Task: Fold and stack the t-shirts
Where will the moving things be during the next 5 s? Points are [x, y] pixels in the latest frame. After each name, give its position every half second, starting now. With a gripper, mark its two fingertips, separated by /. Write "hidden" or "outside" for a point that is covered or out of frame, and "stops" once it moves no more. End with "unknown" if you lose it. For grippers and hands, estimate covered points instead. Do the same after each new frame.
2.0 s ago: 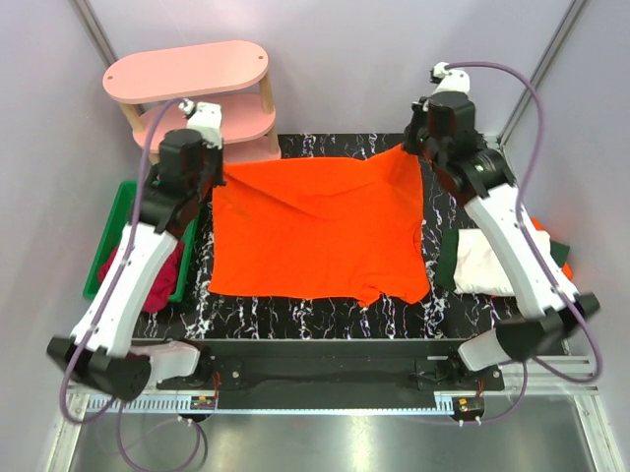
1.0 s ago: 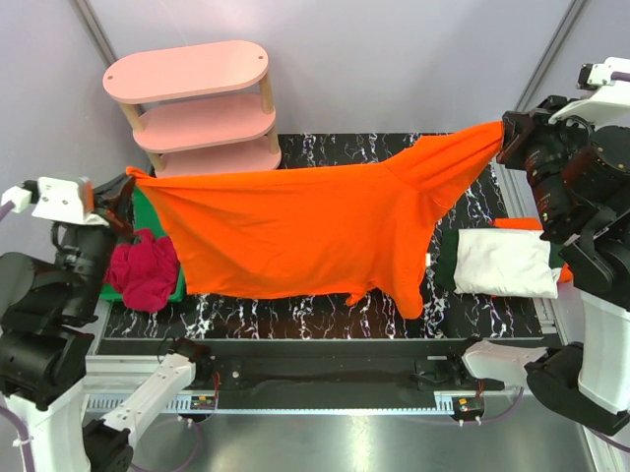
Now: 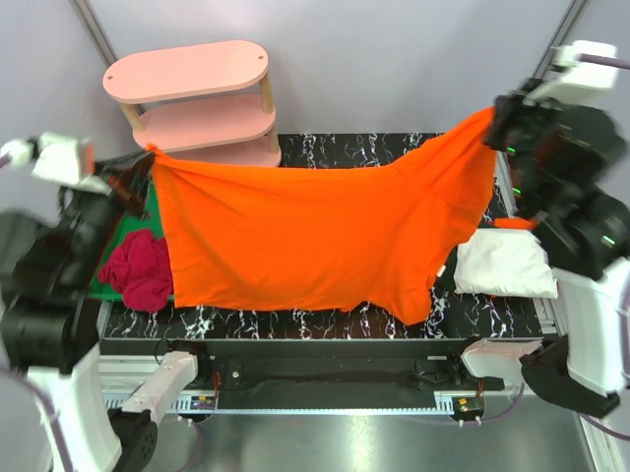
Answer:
orange t-shirt: [321, 228] [330, 169] [310, 165] [294, 210] [324, 256] [345, 248] [344, 245] [336, 232] [337, 239] [337, 245] [337, 251]
left gripper: [152, 150]/[155, 156] [199, 83]/[201, 88] [182, 101]/[184, 107] [126, 147]/[130, 152] [208, 169]/[210, 175] [250, 186]/[251, 191] [253, 170]/[255, 174] [249, 163]/[252, 166] [247, 172]/[250, 175] [235, 181]/[238, 184] [233, 193]/[236, 196]
right gripper: [494, 109]/[491, 117] [449, 81]/[449, 89] [433, 107]/[434, 114] [448, 118]/[447, 125] [408, 134]/[407, 140] [396, 155]/[394, 159] [399, 156]/[397, 159] [398, 137]/[395, 140] [383, 163]/[380, 166] [380, 185]/[377, 188] [380, 207]/[376, 209]

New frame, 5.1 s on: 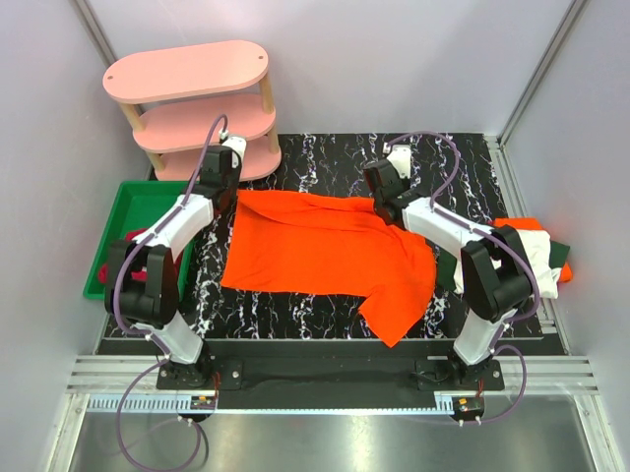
orange t-shirt: [337, 252] [337, 243] [336, 239] [333, 228] [332, 233] [331, 232] [330, 231] [330, 238] [331, 246] [331, 251] [331, 252]
left gripper: [233, 195]/[236, 198] [237, 175]/[240, 178] [243, 165]/[246, 168] [242, 163]/[245, 166] [241, 164]/[244, 167] [237, 165]/[240, 168] [234, 165]/[237, 167] [231, 178]/[234, 181] [230, 192]/[233, 195] [230, 205]/[234, 207] [230, 215]/[236, 218]
right gripper: [380, 209]/[376, 211] [384, 163]/[381, 166] [381, 154]/[378, 157] [388, 140]/[385, 143] [388, 157]/[385, 160] [393, 158]/[390, 161] [398, 161]/[395, 164] [403, 180]/[400, 182] [407, 200]/[403, 202] [408, 215]/[405, 217] [410, 226]/[404, 226]

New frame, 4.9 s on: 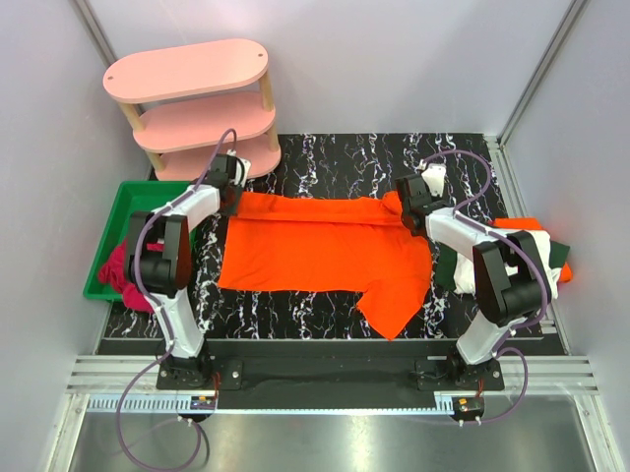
left gripper: [230, 214]/[234, 216] [228, 217]/[239, 221] [227, 205]/[244, 210] [242, 197]/[261, 202] [245, 202]/[265, 207] [242, 206]/[260, 211] [238, 209]/[247, 212] [237, 208]/[246, 211] [244, 206]/[256, 210] [249, 208]/[261, 213] [246, 213]/[256, 217]
right gripper: [408, 225]/[405, 227] [412, 228]/[403, 225] [415, 209]/[401, 202] [406, 203]/[392, 198] [404, 203]/[389, 199] [406, 206]/[392, 203] [411, 206]/[401, 203] [412, 199]/[403, 197] [401, 200]/[388, 198] [400, 209]/[383, 207] [414, 213]/[398, 210]

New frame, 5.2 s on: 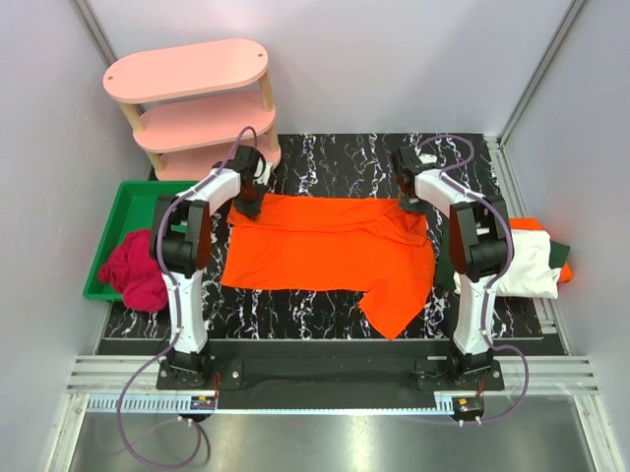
right gripper: [417, 213]/[405, 210] [435, 212]/[424, 208] [448, 211]/[430, 206] [445, 184]/[431, 180] [415, 184]/[400, 180] [410, 186]/[396, 184] [409, 193]/[397, 191] [413, 198]/[403, 196] [423, 201]/[416, 199] [433, 196]/[424, 193] [441, 185]/[428, 182]

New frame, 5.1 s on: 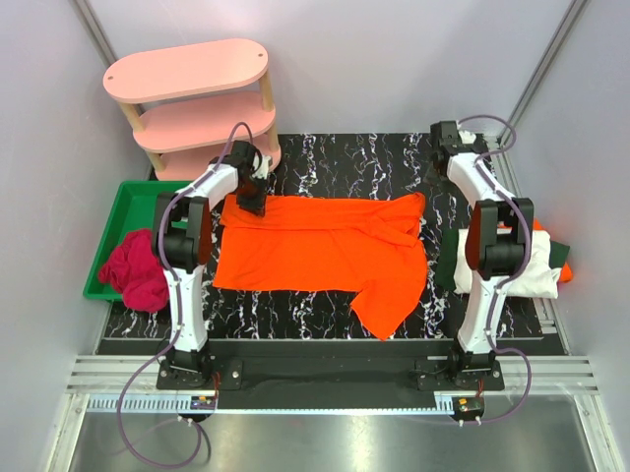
orange t-shirt: [328, 251] [328, 251] [328, 251] [333, 249] [339, 248] [345, 246] stops
left gripper: [255, 214]/[263, 217] [250, 222]/[261, 225] [248, 226]/[260, 230] [246, 232]/[260, 236] [244, 238]/[259, 243] [241, 245]/[259, 249] [234, 261]/[249, 265] [246, 266]/[259, 271] stops
right gripper: [443, 183]/[429, 179] [404, 205]/[385, 202] [402, 224]/[381, 221] [404, 230]/[383, 227] [407, 236]/[385, 232] [409, 243]/[388, 238] [414, 279]/[394, 273] [407, 307]/[384, 300] [408, 331]/[384, 321] [411, 334]/[394, 325] [410, 334]/[397, 326]

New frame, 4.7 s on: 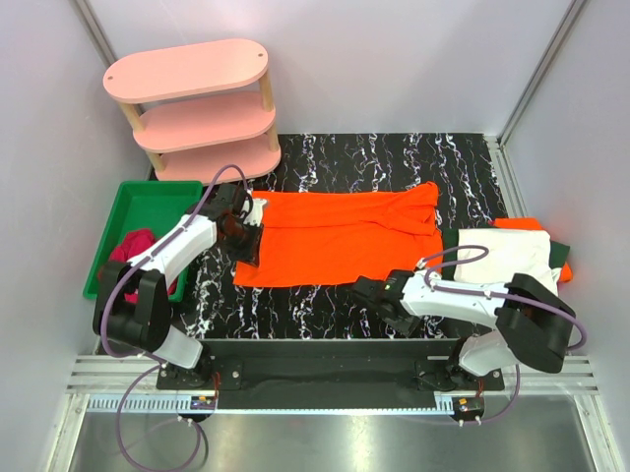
orange t-shirt: [345, 246] [345, 246] [345, 246] [345, 245] [345, 245] [342, 241] [342, 241] [342, 241] [342, 241] [341, 239] [340, 234]
left gripper: [246, 263]/[258, 266] [246, 263]/[258, 266] [246, 263]/[258, 266] [243, 261]/[255, 265] [239, 260]/[251, 264] [215, 263]/[229, 266] [223, 271]/[238, 274] [230, 279]/[242, 281] [235, 280]/[240, 281] [234, 276]/[238, 277] [233, 256]/[237, 258]
right gripper: [409, 334]/[396, 325] [410, 334]/[399, 326] [410, 334]/[400, 328] [403, 332]/[396, 327] [395, 328]/[389, 325] [380, 315]/[374, 312] [380, 315]/[374, 312] [381, 315]/[375, 312] [381, 314]/[375, 311] [383, 304]/[377, 301] [396, 274]/[390, 271]

